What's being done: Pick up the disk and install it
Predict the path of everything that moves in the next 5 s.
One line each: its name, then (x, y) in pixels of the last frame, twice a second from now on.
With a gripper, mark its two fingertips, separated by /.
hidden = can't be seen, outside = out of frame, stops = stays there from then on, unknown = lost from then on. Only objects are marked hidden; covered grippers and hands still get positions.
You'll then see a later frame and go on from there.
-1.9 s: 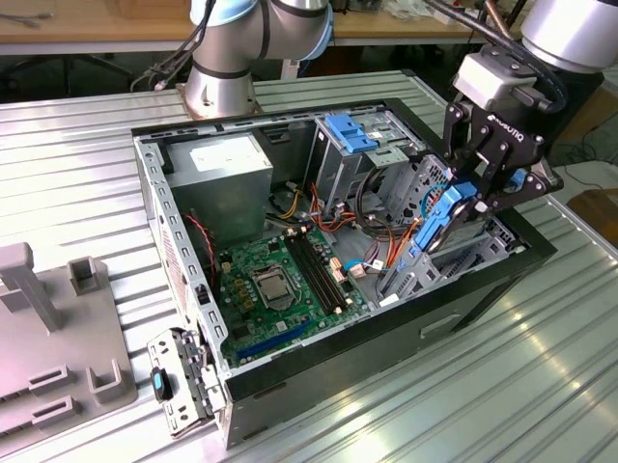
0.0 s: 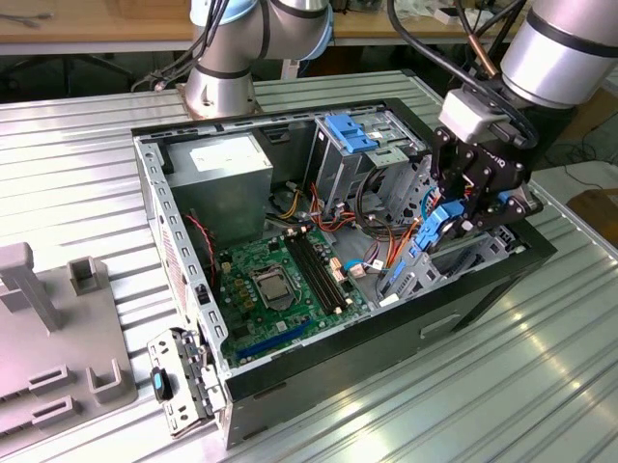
hard disk in blue caddy: (447, 234) (440, 245) (432, 255) stops
gripper: (444, 214)/(458, 230) (443, 214)/(458, 231) (443, 214)/(459, 231) (442, 212)/(460, 233) (455, 219)/(459, 223) (469, 217)/(469, 217) stops

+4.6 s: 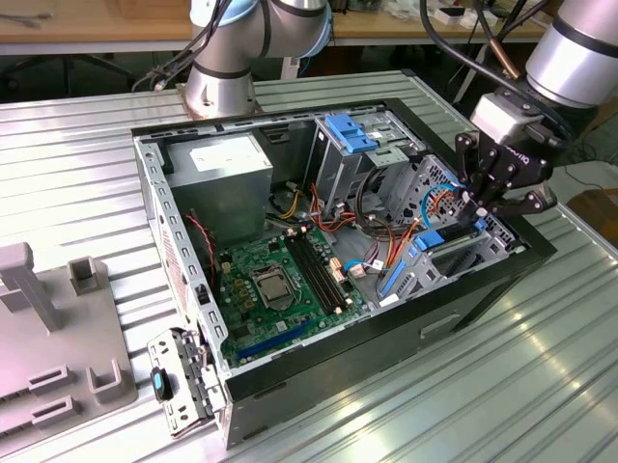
gripper: (471, 216)/(471, 217) (474, 215)/(475, 215) (479, 212)/(479, 212) (478, 204)/(479, 205) (472, 195)/(473, 195) (472, 192)/(473, 193) (475, 189)/(476, 190) (476, 184)/(476, 184) (475, 182)/(475, 182) (477, 180)/(477, 180) (480, 175)/(480, 175)

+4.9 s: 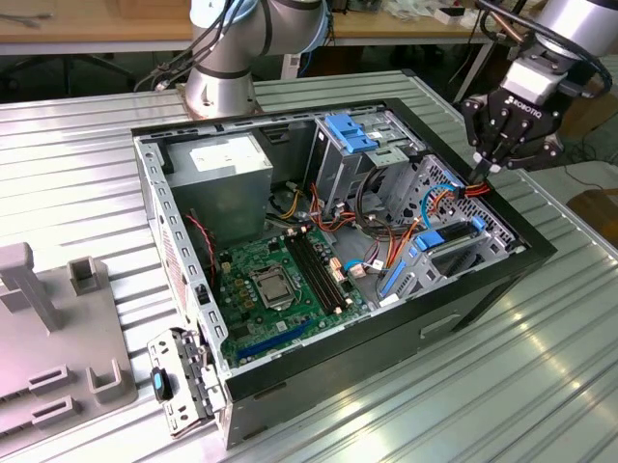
gripper: (480, 175)/(480, 175) (480, 174)/(480, 174) (479, 174)/(480, 174) (479, 173)/(479, 174) (482, 172)/(483, 172) (482, 172)/(483, 172) (482, 171)/(482, 171) (486, 170)/(486, 170) (487, 170)/(487, 170) (491, 173)/(491, 173) (488, 174)/(494, 174)

